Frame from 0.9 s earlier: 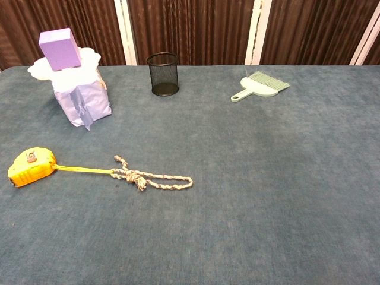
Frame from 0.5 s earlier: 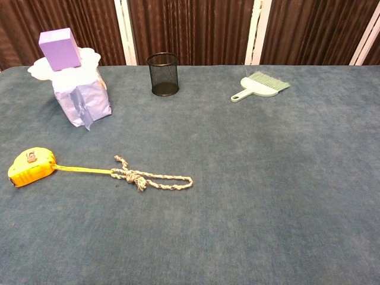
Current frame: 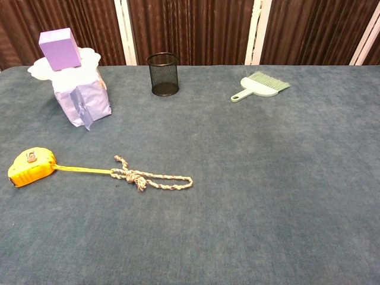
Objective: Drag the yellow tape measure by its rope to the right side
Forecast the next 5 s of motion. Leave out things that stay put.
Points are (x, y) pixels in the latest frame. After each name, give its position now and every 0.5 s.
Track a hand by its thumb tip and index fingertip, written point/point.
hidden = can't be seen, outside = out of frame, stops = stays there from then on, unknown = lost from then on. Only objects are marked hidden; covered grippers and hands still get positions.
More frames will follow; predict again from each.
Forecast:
yellow tape measure: (34, 167) (34, 167) (34, 167) (34, 167) (34, 167) (34, 167) (36, 167) (48, 168) (80, 171) (154, 174) (267, 175)
knotted braided rope: (148, 178) (148, 178) (148, 178) (148, 178) (148, 178) (148, 178) (151, 180) (164, 181) (199, 177) (277, 163) hidden
five-fingered robot hand: outside (310, 152)/(268, 93) (235, 178)/(202, 131) (200, 193)/(176, 160) (194, 197)/(178, 178) (194, 196)/(185, 183) (196, 195)/(195, 189) (208, 194)/(210, 189) (244, 185)/(248, 180) (326, 162)/(330, 159) outside

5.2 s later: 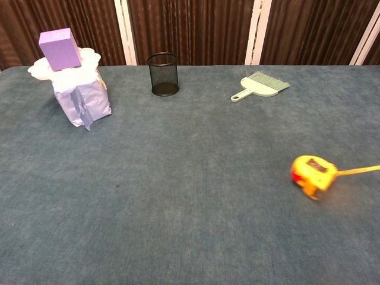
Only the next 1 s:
yellow tape measure: (315, 175) (335, 177) (335, 177)

